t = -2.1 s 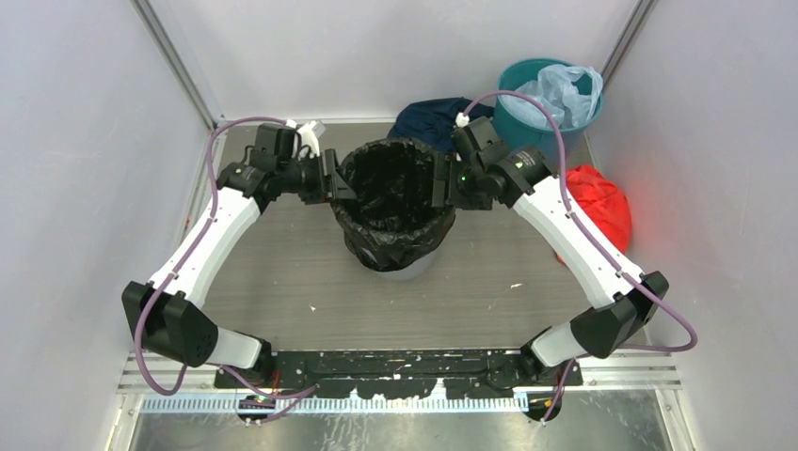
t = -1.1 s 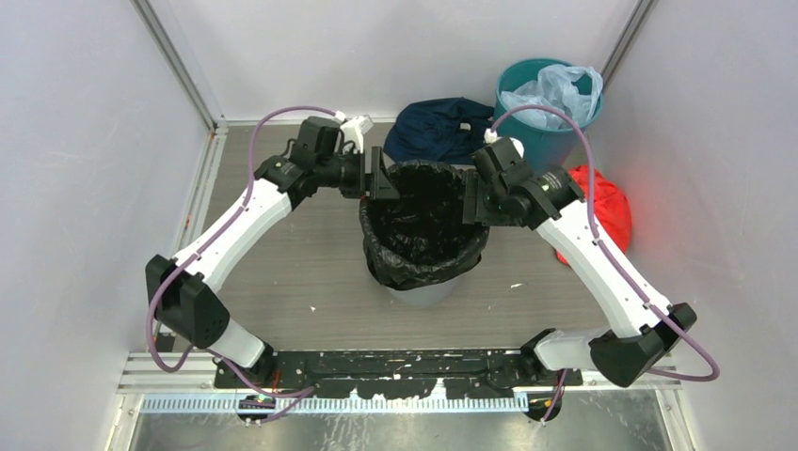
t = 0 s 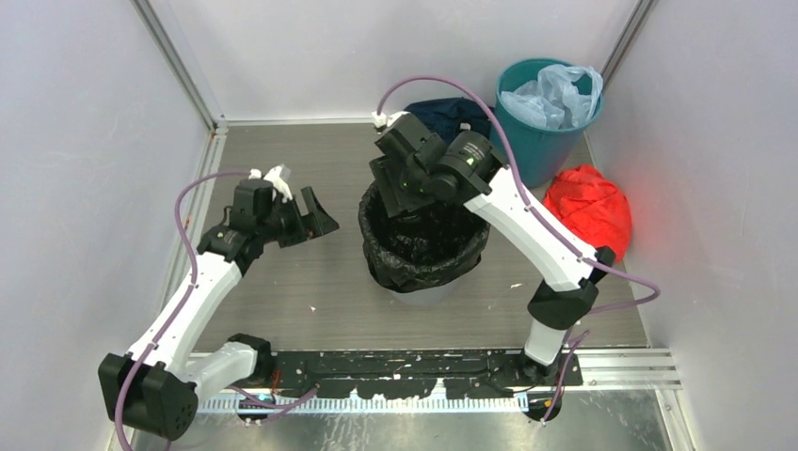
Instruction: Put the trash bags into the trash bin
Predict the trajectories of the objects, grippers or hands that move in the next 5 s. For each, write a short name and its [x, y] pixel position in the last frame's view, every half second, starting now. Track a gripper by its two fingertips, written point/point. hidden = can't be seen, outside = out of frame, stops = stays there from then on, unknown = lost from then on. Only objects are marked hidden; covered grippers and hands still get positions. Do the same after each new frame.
grey bin lined with black trash bag: [424, 230] [424, 230] [424, 230] [426, 227] [429, 224] [432, 224] [439, 224] [447, 224] stops
robot's left gripper: [311, 232]/[337, 224] [311, 239]/[335, 230] [313, 239]/[337, 231] [325, 244]/[346, 236] [356, 255]/[376, 250] [367, 245]/[373, 244] [375, 238]/[380, 236] [389, 235]/[392, 234] [389, 235]/[392, 233] [384, 237]/[388, 235] [377, 241]/[382, 239]
robot's right gripper: [390, 207]/[416, 196] [370, 226]/[396, 211] [365, 238]/[389, 224] [370, 240]/[376, 236] [373, 237]/[378, 234] [378, 238]/[383, 235] [383, 237]/[388, 235] [392, 237]/[397, 235] stops

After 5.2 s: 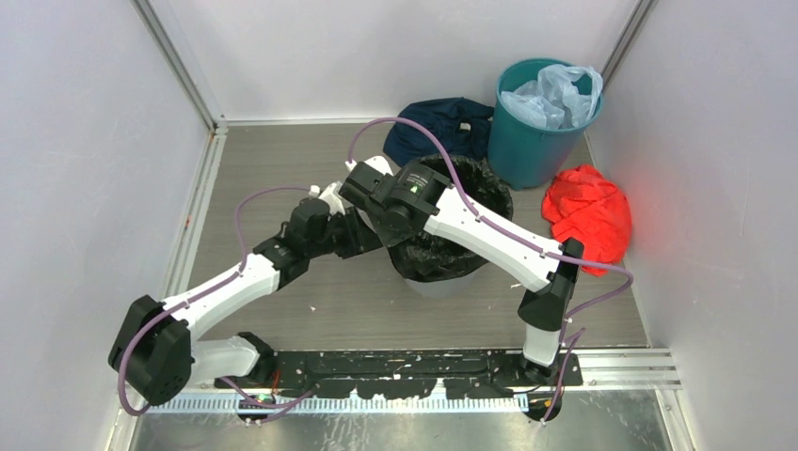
grey bin lined with black trash bag: [449, 224] [449, 224] [450, 224] [450, 224] [452, 224] [455, 222] [454, 222] [454, 222] [454, 222] [439, 222] [425, 224]
robot's left gripper: [377, 244]/[384, 242] [388, 251]/[396, 249] [396, 250]/[398, 250] [392, 255]/[393, 255] [394, 253]/[396, 252] [396, 252]/[402, 250] [368, 248]/[378, 245] [397, 173]/[409, 175] [449, 211]/[462, 216] [441, 210]/[454, 216] [427, 207]/[440, 212]
robot's right gripper: [395, 237]/[399, 234] [395, 236]/[400, 234] [396, 236]/[401, 233] [398, 234]/[403, 232] [400, 233]/[404, 231] [402, 232]/[411, 228] [395, 223]/[426, 211] [512, 170]/[542, 176] [539, 206]/[552, 216] [499, 225]/[508, 230] [469, 256]/[477, 259]

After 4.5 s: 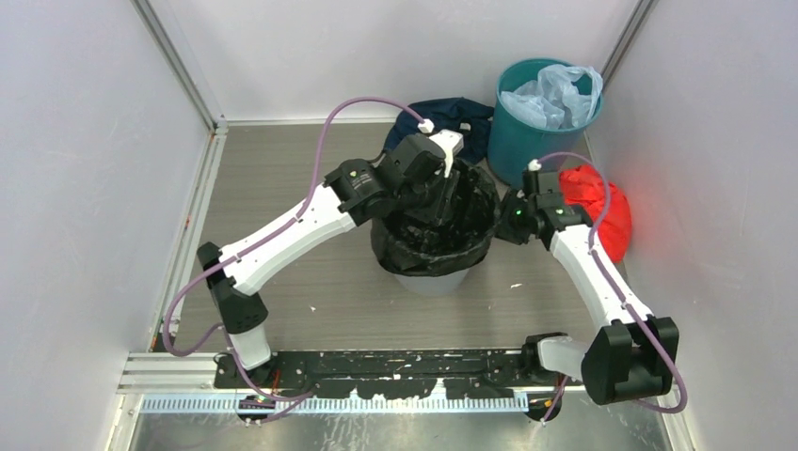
grey bin lined with black trash bag: [434, 222] [425, 224] [415, 226] [411, 227] [411, 227] [414, 226] [417, 226] [419, 225] [419, 224] [417, 223] [411, 220]
robot's left gripper: [439, 209]/[451, 214] [426, 206]/[439, 211] [427, 199]/[440, 205] [437, 178]/[458, 187] [448, 193]/[469, 203] [450, 207]/[471, 218] [453, 210]/[474, 223] [453, 212]/[475, 226] [457, 214]/[479, 229] [459, 220]/[473, 230] [459, 221]/[468, 228]
robot's right gripper: [487, 230]/[496, 235] [464, 260]/[473, 262] [470, 256]/[488, 263] [488, 244]/[507, 253] [492, 245]/[509, 255] [480, 249]/[495, 258] [477, 247]/[489, 255] [471, 246]/[482, 253] [468, 246]/[478, 253] [466, 243]/[471, 248] [465, 247]/[465, 248]

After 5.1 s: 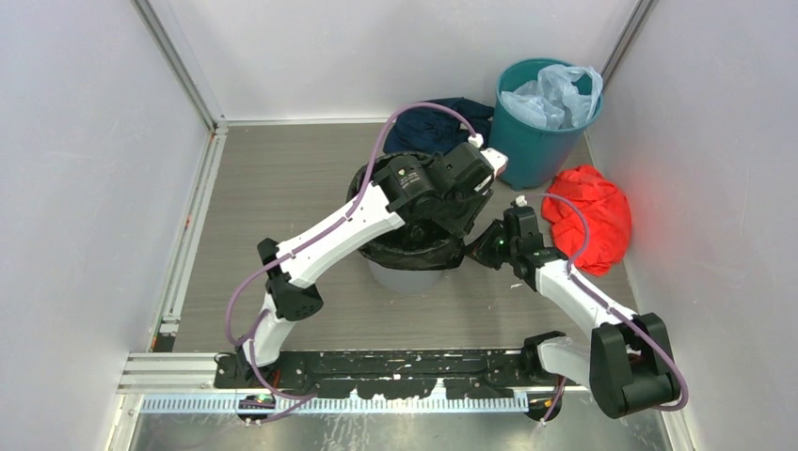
robot's left gripper: [458, 221]/[467, 228] [455, 217]/[464, 223] [444, 210]/[466, 224] [412, 177]/[444, 196] [290, 170]/[334, 175] [294, 192]/[334, 192] [306, 195]/[344, 195] [314, 192]/[352, 189] [315, 168]/[354, 161] [323, 128]/[362, 120] [328, 126]/[367, 118]
robot's right gripper: [464, 251]/[464, 251] [456, 252]/[457, 253] [459, 246]/[470, 254] [486, 194]/[506, 202] [422, 161]/[422, 161] [398, 193]/[398, 193] [415, 192]/[416, 191] [427, 172]/[428, 172] [421, 175]/[422, 175] [419, 149]/[419, 149] [413, 159]/[413, 159]

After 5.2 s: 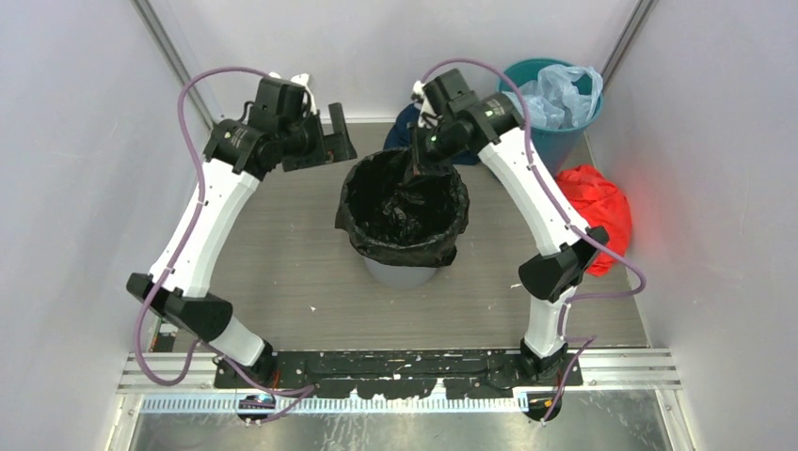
grey bin lined with black trash bag: [403, 216] [402, 219] [399, 235] stops
robot's left gripper: [315, 161]/[354, 153] [293, 205]/[333, 198] [296, 239]/[333, 233] [303, 234]/[339, 229] [302, 232]/[339, 228] [302, 234]/[338, 230] [303, 238]/[339, 234] [302, 239]/[338, 235] [296, 235]/[333, 231] [278, 221]/[317, 218] [289, 259]/[325, 258]
robot's right gripper: [404, 184]/[405, 184] [408, 218]/[408, 218] [399, 231]/[399, 230] [401, 229]/[402, 228] [396, 265]/[397, 265] [400, 290]/[401, 289] [404, 296]/[404, 296] [401, 287]/[404, 285] [393, 246]/[408, 238] [436, 216]/[471, 210] [471, 270]/[504, 273]

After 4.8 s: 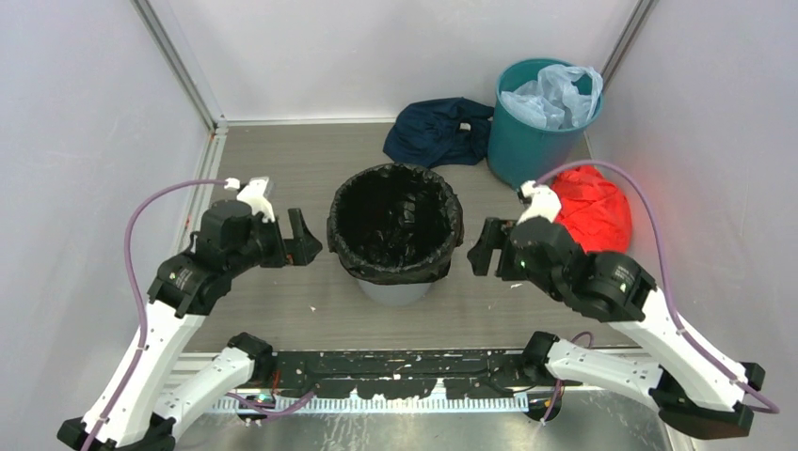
grey bin lined with black trash bag: [395, 232] [395, 232] [395, 230] [393, 211] [399, 202] [398, 202] [398, 202] [397, 202] [395, 201] [395, 202] [393, 207]
robot's left gripper: [283, 244]/[320, 243] [299, 269]/[333, 266] [311, 271]/[343, 265] [320, 260]/[351, 253] [321, 244]/[353, 237] [306, 235]/[340, 229] [315, 181]/[353, 182] [323, 190]/[359, 193] [338, 197]/[360, 199] [348, 195]/[356, 196] [341, 207]/[348, 208]
robot's right gripper: [469, 253]/[505, 254] [451, 283]/[482, 288] [431, 279]/[454, 286] [425, 264]/[445, 273] [435, 259]/[457, 266] [458, 199]/[488, 203] [436, 176]/[467, 175] [440, 190]/[466, 189] [444, 195]/[456, 195] [444, 196]/[448, 196] [443, 208]/[447, 207]

